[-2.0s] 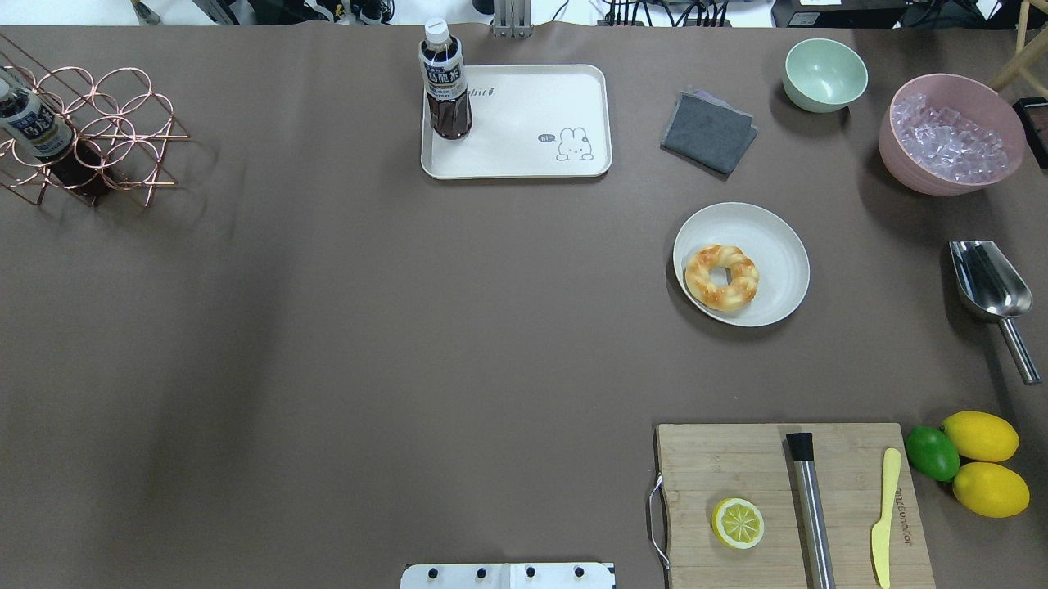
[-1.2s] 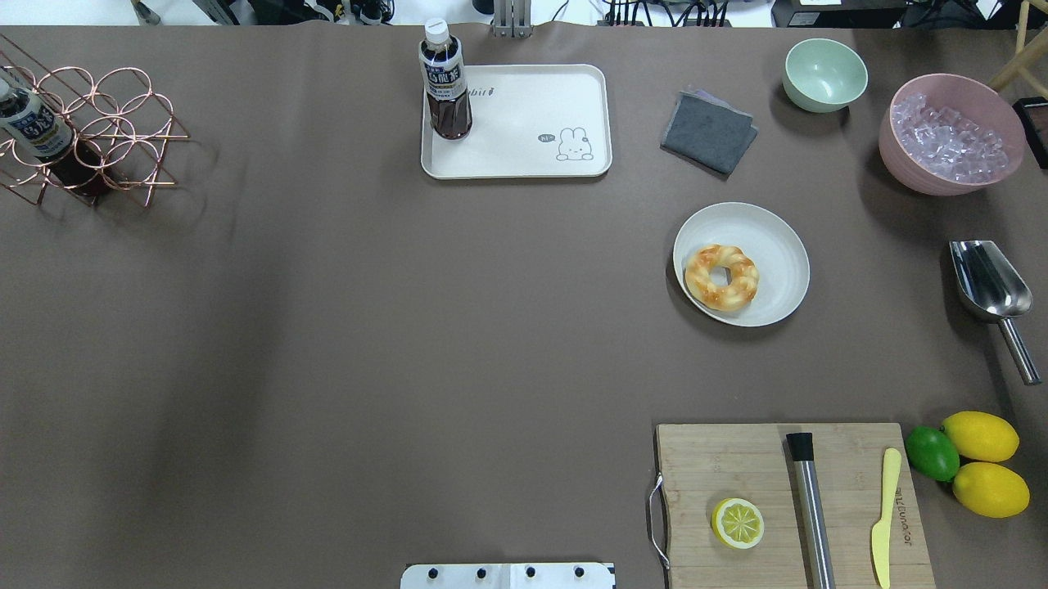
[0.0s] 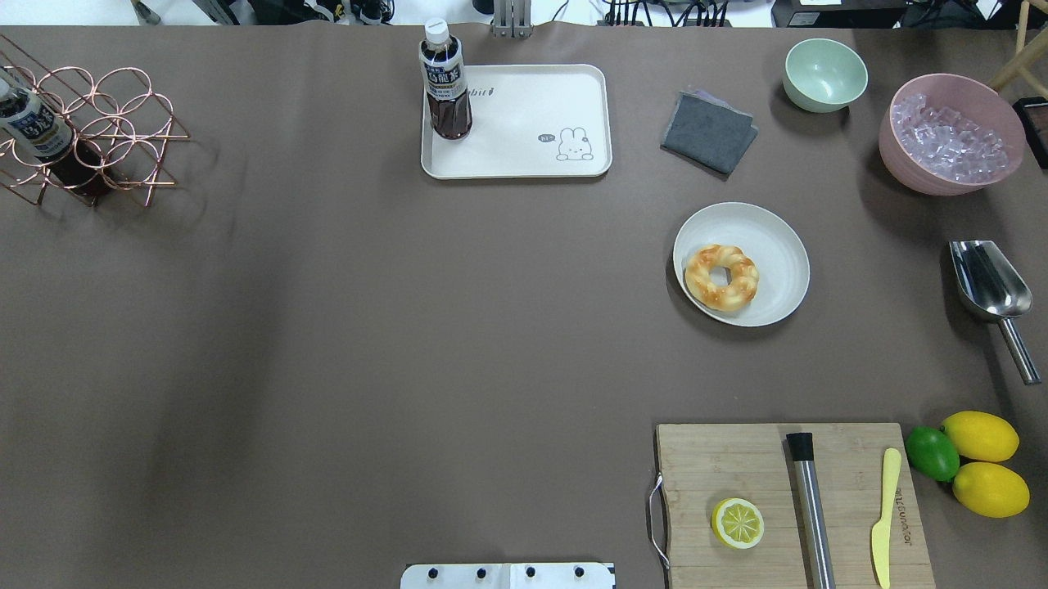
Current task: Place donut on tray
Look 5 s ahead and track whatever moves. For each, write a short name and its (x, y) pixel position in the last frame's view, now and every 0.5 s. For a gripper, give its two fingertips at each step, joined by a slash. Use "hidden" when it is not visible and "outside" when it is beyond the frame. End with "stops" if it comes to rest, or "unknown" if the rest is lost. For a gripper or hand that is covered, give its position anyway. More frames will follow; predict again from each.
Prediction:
white round plate: (742, 263) (742, 263) (742, 263) (742, 263) (742, 263) (741, 263) (737, 262) (732, 261) (723, 250) (695, 209) (646, 154)
golden donut: (720, 278) (720, 278) (720, 278) (720, 278) (720, 278) (720, 277) (715, 272) (710, 267) (699, 255) (670, 215) (621, 161)
black robot gripper: outside outside (1020, 250)/(1046, 250) (920, 253)/(989, 250) (839, 256)/(903, 252) (806, 260)/(863, 255) (801, 259)/(837, 257) (795, 257)/(811, 258) (786, 248)/(793, 250) (763, 210)/(770, 211) (714, 155)/(720, 155)

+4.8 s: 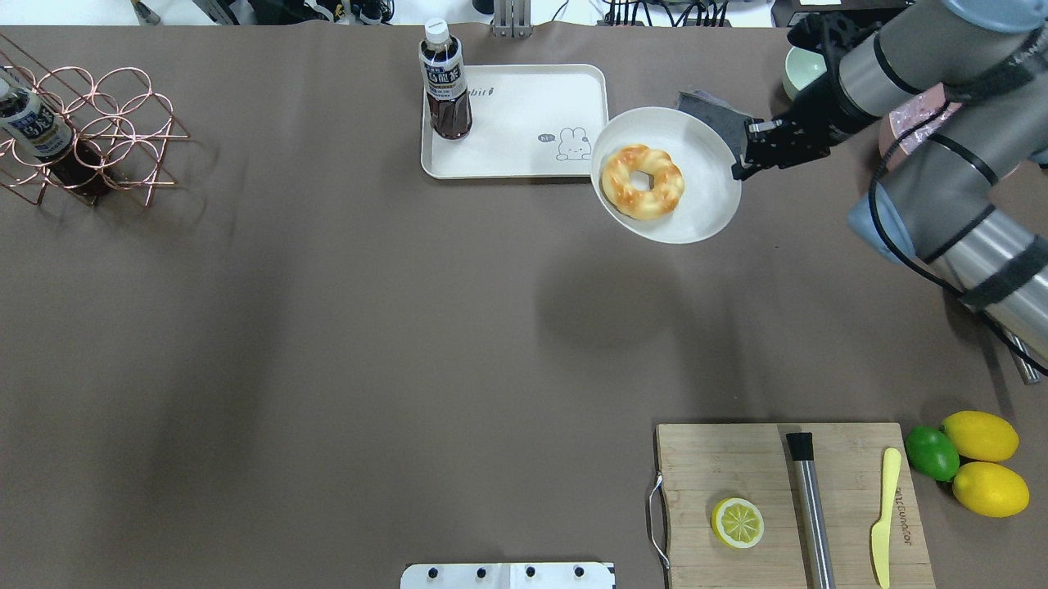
white round plate: (666, 175) (614, 121) (581, 122) (572, 123) (566, 116) (558, 107) (554, 104) (562, 116) stops
golden donut: (642, 182) (590, 129) (560, 130) (554, 130) (548, 122) (540, 114) (535, 110) (539, 119) stops
black robot gripper: (735, 177)/(742, 177) (682, 123)/(688, 123) (642, 119)/(649, 121) (633, 122)/(640, 124) (626, 117)/(633, 118) (619, 109)/(625, 111) (610, 102)/(621, 106) (595, 94)/(635, 104) (598, 79)/(655, 96) (695, 97)/(753, 120) (792, 117)/(848, 137)

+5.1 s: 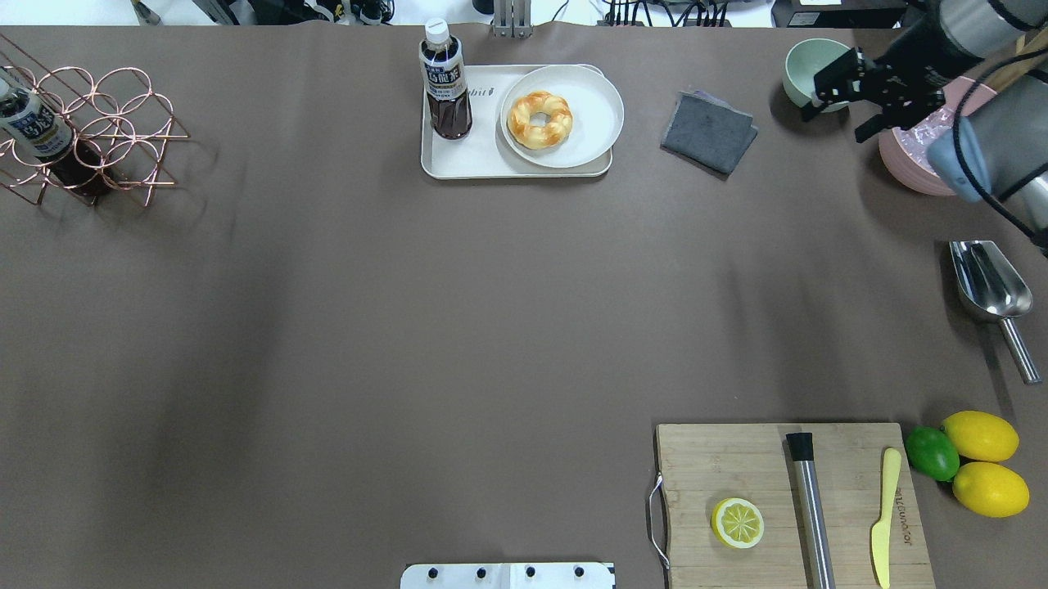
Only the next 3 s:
black robot gripper: (804, 119)/(860, 139) (978, 204)/(1035, 210) outside outside outside outside outside

